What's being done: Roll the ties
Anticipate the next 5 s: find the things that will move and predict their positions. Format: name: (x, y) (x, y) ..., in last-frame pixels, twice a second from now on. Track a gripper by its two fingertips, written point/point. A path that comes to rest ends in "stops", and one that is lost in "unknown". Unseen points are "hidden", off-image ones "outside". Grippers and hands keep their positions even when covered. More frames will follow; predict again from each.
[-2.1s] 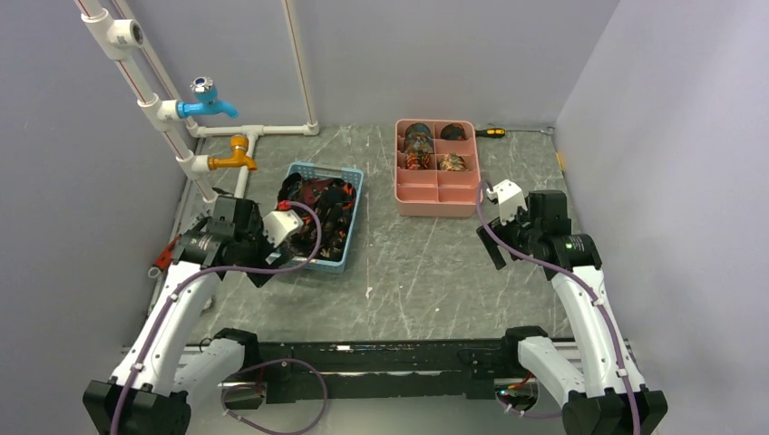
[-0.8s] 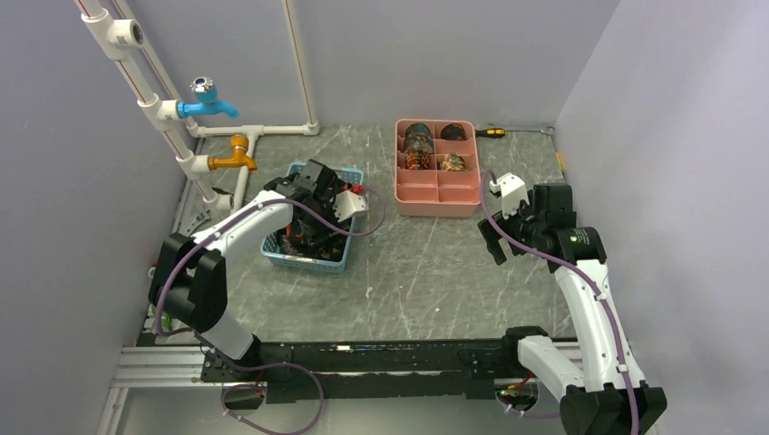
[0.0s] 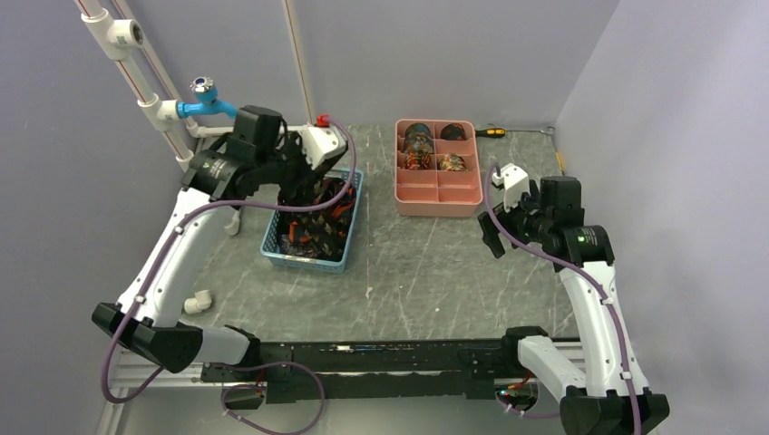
black floral tie: (314, 205) (318, 139) (351, 121) (427, 188) (448, 256) (446, 274) (446, 274) (446, 276) (446, 279) (446, 279) (436, 271)
blue basket of ties: (314, 217) (314, 217) (314, 217) (314, 217) (314, 217) (313, 217) (310, 204) (305, 184) stops
robot's left gripper: (314, 174)/(314, 174) (319, 111)/(319, 111) (342, 65)/(342, 65) (459, 133)/(459, 133) (451, 220)/(453, 234) (338, 252)/(340, 276) (302, 226)/(312, 242) (311, 217)/(326, 243) (309, 233)/(321, 264) (368, 284)/(361, 312) (458, 309)/(438, 333)
robot's right gripper: (485, 238)/(516, 217) (460, 214)/(486, 188) (460, 192)/(489, 169) (550, 159)/(592, 165) (534, 214)/(572, 210) (492, 243)/(518, 228) (464, 269)/(480, 242) (445, 287)/(446, 252) (452, 289)/(448, 267) (464, 267)/(464, 266) (465, 248)/(466, 248)

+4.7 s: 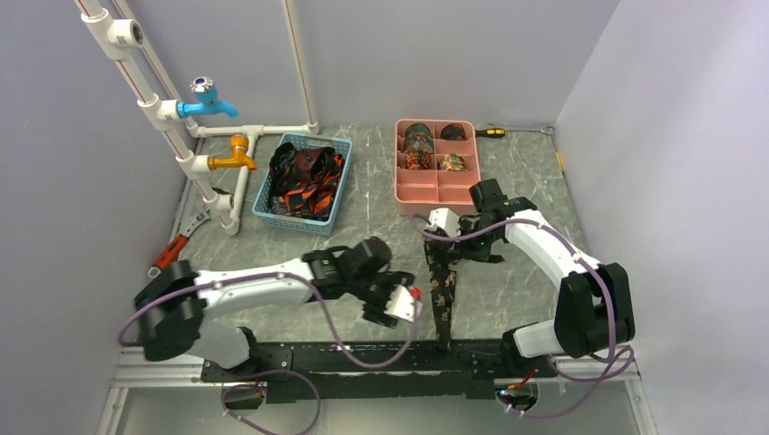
black floral tie: (446, 273) (428, 270) (410, 268) (402, 267) (398, 268) (396, 271) (404, 275) (417, 280) (418, 270) stops
robot's left gripper: (407, 295)/(396, 320) (460, 331)/(435, 349) (359, 335)/(357, 335) (314, 286)/(295, 302) (337, 265)/(327, 301) (347, 290)/(338, 321) (316, 286)/(312, 308) (307, 264)/(317, 286) (308, 246)/(308, 246) (338, 249)/(338, 249) (335, 239)/(334, 267)
robot's right gripper: (466, 257)/(466, 257) (469, 247)/(469, 246) (479, 253)/(479, 252) (470, 250)/(479, 229) (448, 270)/(451, 241) (458, 282)/(457, 271) (491, 288)/(491, 287) (492, 297)/(492, 297) (490, 297)/(490, 296) (488, 304)/(488, 304) (498, 299)/(502, 294)

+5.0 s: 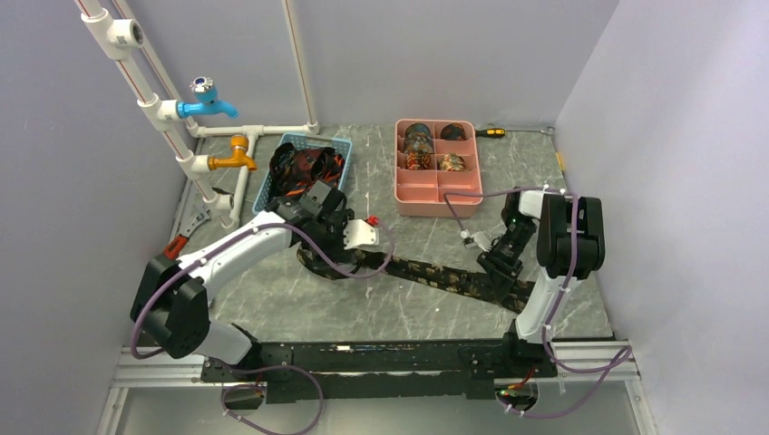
black floral tie: (422, 273) (429, 275) (421, 285) (423, 282) (423, 282) (423, 280) (429, 277) (438, 275) stops
robot's left gripper: (335, 237)/(335, 265) (326, 270)/(325, 276) (309, 297)/(309, 297) (304, 263)/(304, 263) (293, 259)/(291, 273) (306, 229)/(306, 252) (314, 226)/(315, 257) (353, 256)/(344, 288) (362, 261)/(357, 274) (356, 259)/(349, 278) (360, 249)/(353, 273)
robot's right gripper: (498, 301)/(502, 296) (505, 298)/(506, 297) (507, 301)/(509, 297) (513, 284)/(518, 276) (507, 297)/(518, 280) (504, 299)/(507, 293) (529, 287)/(532, 276) (522, 275)/(530, 255) (520, 286)/(529, 267) (525, 290)/(536, 274) (532, 290)/(548, 282)

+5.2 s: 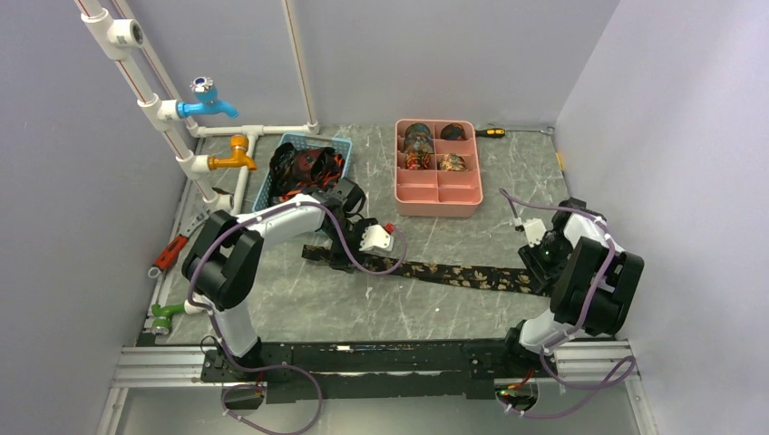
black floral tie: (442, 274) (458, 274) (467, 272) (469, 270) (475, 272) (484, 273) stops
robot's left gripper: (359, 248)/(353, 272) (351, 206)/(353, 240) (356, 209)/(362, 242) (365, 228)/(368, 262) (363, 234)/(367, 266) (362, 238)/(366, 270) (367, 226)/(372, 261) (392, 250)/(396, 280) (409, 277)/(418, 284) (405, 278)/(415, 276) (399, 279)/(408, 275)
robot's right gripper: (537, 290)/(550, 284) (567, 288)/(574, 283) (575, 266)/(586, 257) (537, 253)/(547, 246) (522, 270)/(528, 267) (543, 269)/(554, 267) (543, 194)/(577, 181) (464, 244)/(476, 247) (449, 255)/(461, 267) (440, 257)/(450, 273) (421, 262)/(430, 273)

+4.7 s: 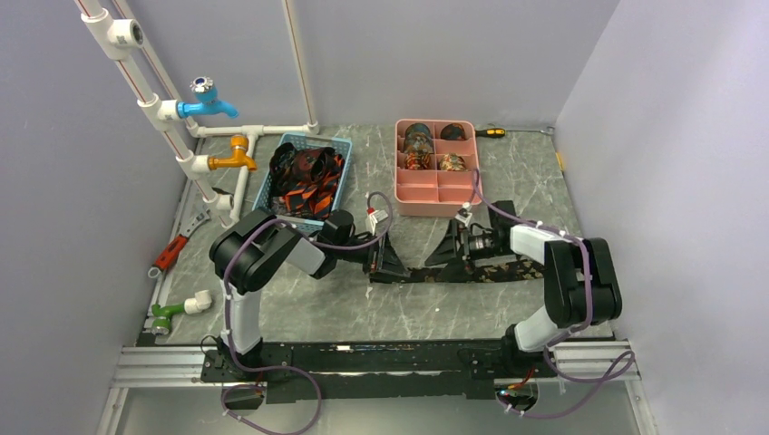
robot's left gripper: (400, 280)/(409, 275) (397, 277)/(405, 273) (394, 275)/(401, 276) (414, 247)/(421, 276) (417, 260)/(420, 284) (404, 268)/(408, 284) (364, 250)/(377, 266) (352, 276)/(361, 278) (358, 274)/(365, 275) (368, 275)/(368, 275) (397, 264)/(397, 264)
robot's right gripper: (426, 262)/(436, 276) (423, 267)/(431, 277) (428, 262)/(435, 269) (458, 245)/(465, 251) (466, 241)/(473, 248) (448, 243)/(454, 250) (419, 261)/(423, 264) (396, 273)/(397, 273) stops

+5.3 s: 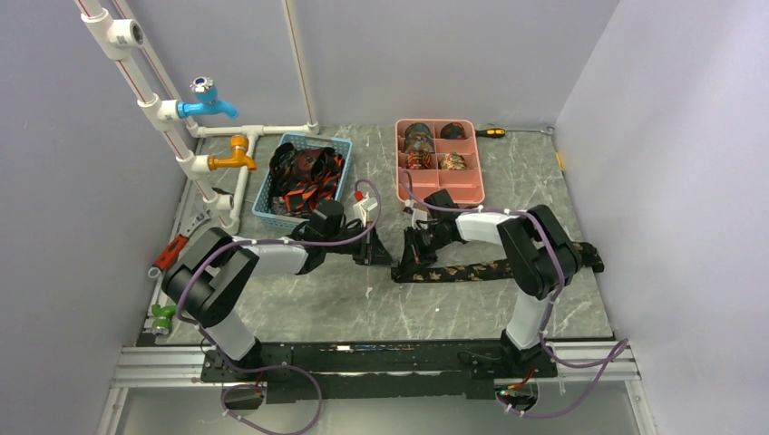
robot's left gripper: (397, 264)/(397, 264) (401, 260)/(401, 260) (415, 264)/(417, 265) (414, 269)/(416, 269) (415, 266)/(419, 266) (403, 245)/(414, 254) (402, 252)/(405, 283) (410, 267)/(411, 286) (411, 272)/(411, 283) (408, 271)/(408, 282) (400, 269)/(399, 283)
robot's right gripper: (399, 273)/(399, 273) (414, 261)/(422, 261) (418, 264)/(428, 267) (417, 269)/(426, 272) (417, 273)/(421, 274) (420, 274)/(423, 274) (420, 276)/(423, 277) (418, 276)/(424, 277) (416, 271)/(425, 273) (422, 271)/(422, 271) (422, 275)/(423, 275)

